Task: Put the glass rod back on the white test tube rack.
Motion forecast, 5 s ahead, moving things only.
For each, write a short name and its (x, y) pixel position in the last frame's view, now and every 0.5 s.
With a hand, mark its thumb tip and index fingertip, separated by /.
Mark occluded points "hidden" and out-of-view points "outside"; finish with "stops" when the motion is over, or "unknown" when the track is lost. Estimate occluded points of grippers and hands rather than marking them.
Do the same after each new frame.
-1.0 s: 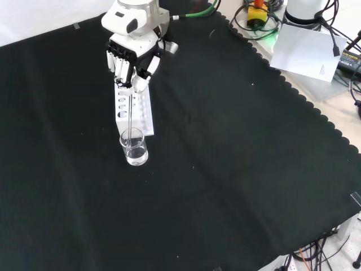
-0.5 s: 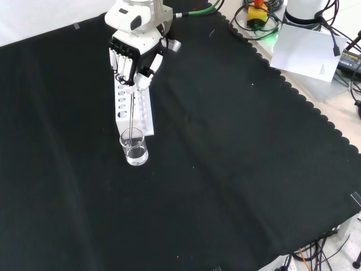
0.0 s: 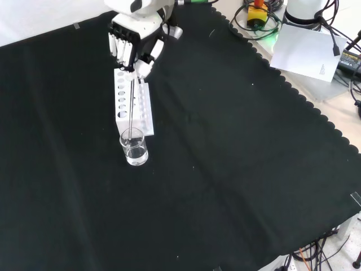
glass rod: (131, 104) (125, 84) (117, 67) (117, 54) (124, 49) (126, 56) (123, 62) (122, 64) (124, 67) (124, 73) (123, 81)
white five-fingered robot hand: (139, 75)/(130, 76) (132, 53)/(123, 53) (124, 37)/(115, 36) (125, 24)/(115, 23) (131, 20)/(121, 19) (134, 27)/(124, 26) (130, 33)/(120, 32) (129, 34)/(119, 34) (130, 38)/(120, 38) (129, 44)/(120, 44) (128, 52)/(119, 53)

